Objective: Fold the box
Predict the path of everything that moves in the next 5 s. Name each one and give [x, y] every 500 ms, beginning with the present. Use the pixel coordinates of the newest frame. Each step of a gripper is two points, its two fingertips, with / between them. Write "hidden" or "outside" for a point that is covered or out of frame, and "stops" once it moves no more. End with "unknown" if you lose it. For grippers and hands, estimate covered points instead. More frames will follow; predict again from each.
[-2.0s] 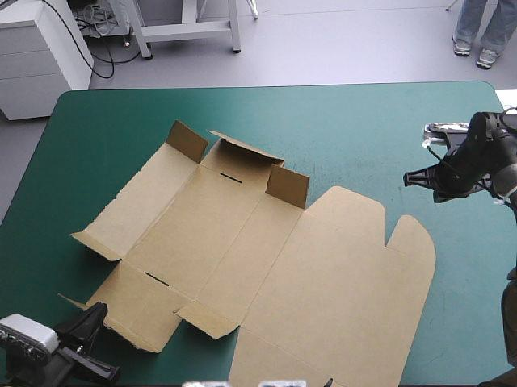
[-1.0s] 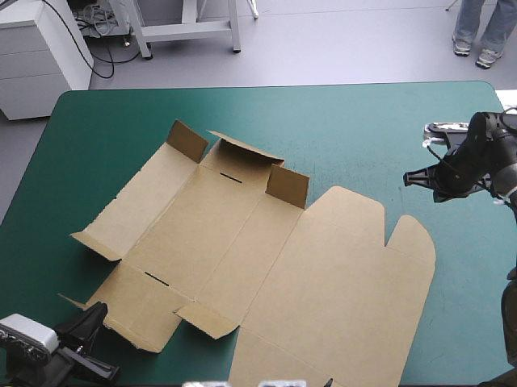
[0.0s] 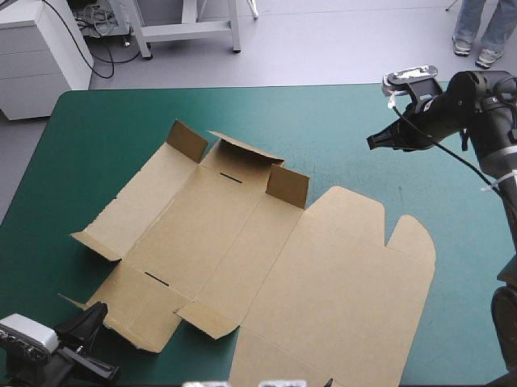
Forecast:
brown cardboard box: [262, 263] [262, 263] [262, 263] [262, 263] [262, 263] [262, 263] [263, 261] [265, 255] [264, 251] [264, 254] [265, 261]
right gripper: [401, 148]/[410, 148] [359, 154]/[371, 153] [317, 160]/[331, 158] [288, 171]/[304, 165] [284, 187]/[298, 177] [284, 194]/[292, 187] [287, 193]/[290, 189] [290, 189]/[293, 185] [279, 177]/[280, 173] [270, 172]/[270, 168] [268, 183]/[268, 178]

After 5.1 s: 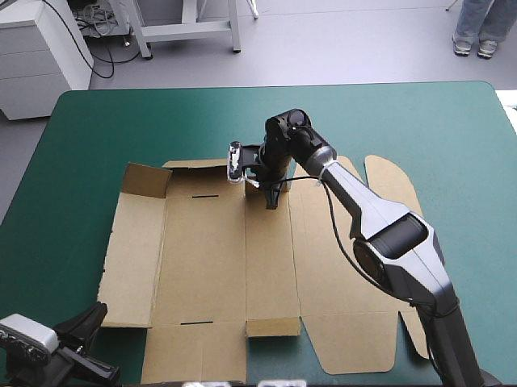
left gripper: [99, 303]/[105, 306] [99, 303]/[105, 306] [99, 303]/[105, 306] [99, 303]/[105, 306] [99, 303]/[105, 306] [99, 303]/[105, 306] [98, 303]/[106, 306] [96, 300]/[110, 304] [94, 292]/[116, 298] [92, 285]/[121, 291] [112, 269]/[131, 274]
right gripper: [268, 187]/[268, 182] [269, 188]/[269, 172] [257, 155]/[263, 136] [283, 108]/[296, 91] [357, 139]/[374, 120] [419, 265]/[431, 255] [427, 295]/[434, 291] [427, 301]/[432, 297] [424, 300]/[429, 297] stops

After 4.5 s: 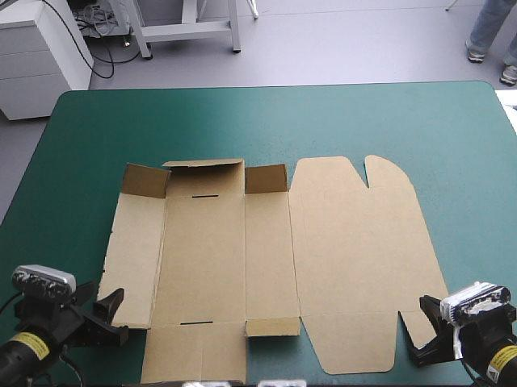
brown cardboard box: [265, 264] [265, 264] [265, 264] [265, 264] [265, 264] [265, 264] [267, 264] [267, 262] [260, 254] [253, 251] [264, 256]
left gripper: [92, 284]/[122, 290] [114, 267]/[132, 273] [128, 256]/[137, 260] [129, 252]/[135, 254] [123, 260]/[129, 259] [121, 269]/[126, 266] [138, 272]/[142, 270] [147, 268]/[151, 267] [132, 239]/[136, 238] [145, 182]/[149, 184] [184, 166]/[186, 171]

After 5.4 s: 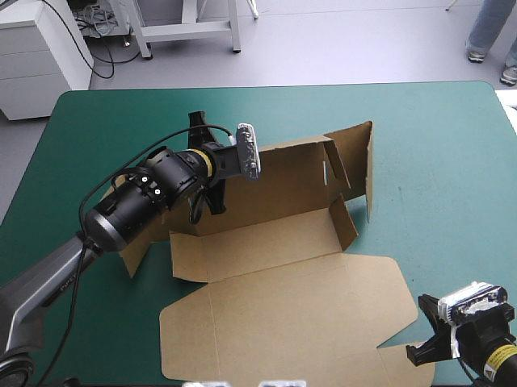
brown cardboard box: [275, 261] [279, 267] [283, 273] [285, 274] [287, 275] [288, 276] [288, 276] [288, 276] [289, 277] [290, 279] [288, 281]
left gripper: [217, 161]/[217, 168] [228, 170]/[229, 176] [240, 178]/[241, 185] [242, 180]/[243, 186] [243, 182]/[244, 188] [245, 183]/[246, 189] [245, 183]/[246, 189] [245, 183]/[246, 189] [245, 183]/[246, 190] [248, 185]/[249, 191] [250, 185]/[250, 192]
right gripper: [419, 298]/[425, 294] [419, 296]/[439, 289] [418, 293]/[453, 283] [412, 243]/[440, 236] [407, 193]/[428, 189] [397, 154]/[412, 152] [376, 144]/[388, 144] [366, 146]/[376, 146] [369, 161]/[378, 160] [385, 174]/[393, 173] [395, 189]/[402, 188]

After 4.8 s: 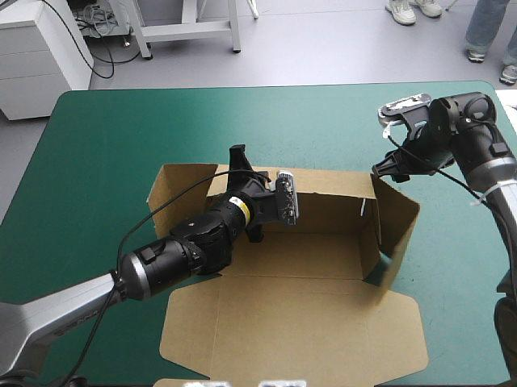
brown cardboard box: [289, 281] [287, 281] [285, 282] [284, 282] [284, 282] [284, 282] [284, 281] [282, 277] [287, 272] [292, 270] [294, 265]
left gripper: [250, 185]/[250, 192] [250, 185]/[250, 192] [250, 185]/[250, 192] [250, 186]/[250, 193] [250, 187]/[250, 193] [250, 187]/[250, 193] [250, 187]/[250, 194] [252, 180]/[252, 199] [252, 168]/[253, 210] [234, 162]/[245, 210] [205, 178]/[223, 220]
right gripper: [396, 179]/[403, 177] [393, 201]/[400, 200] [391, 223]/[397, 222] [383, 237]/[389, 235] [373, 238]/[379, 236] [364, 227]/[370, 225] [357, 218]/[363, 217] [352, 209]/[358, 208] [343, 195]/[348, 194] [344, 182]/[351, 181] [342, 178]/[349, 177]

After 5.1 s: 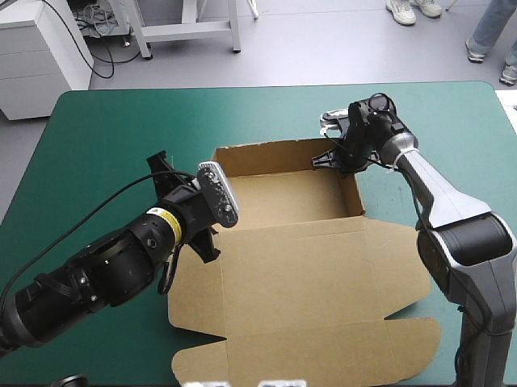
brown cardboard box: [294, 263] [294, 263] [296, 262] [307, 258] [305, 256] [305, 256] [305, 256] [307, 252] [327, 202] [339, 187] [344, 182]
left gripper: [197, 184]/[217, 224] [163, 222]/[181, 243] [142, 269]/[151, 271] [123, 302]/[128, 305] [121, 302]/[127, 305] [121, 301]/[127, 305] [115, 299]/[122, 302] [116, 299]/[122, 302] [116, 300]/[123, 303] [108, 295]/[131, 306] [102, 275]/[135, 288]
right gripper: [341, 177]/[347, 177] [341, 177]/[347, 177] [339, 175]/[346, 174] [330, 161]/[337, 159] [330, 146]/[338, 144] [346, 132]/[355, 130] [335, 175]/[362, 170] [346, 177]/[355, 174] [396, 124]/[404, 123] [417, 117]/[425, 117] [427, 114]/[435, 114]

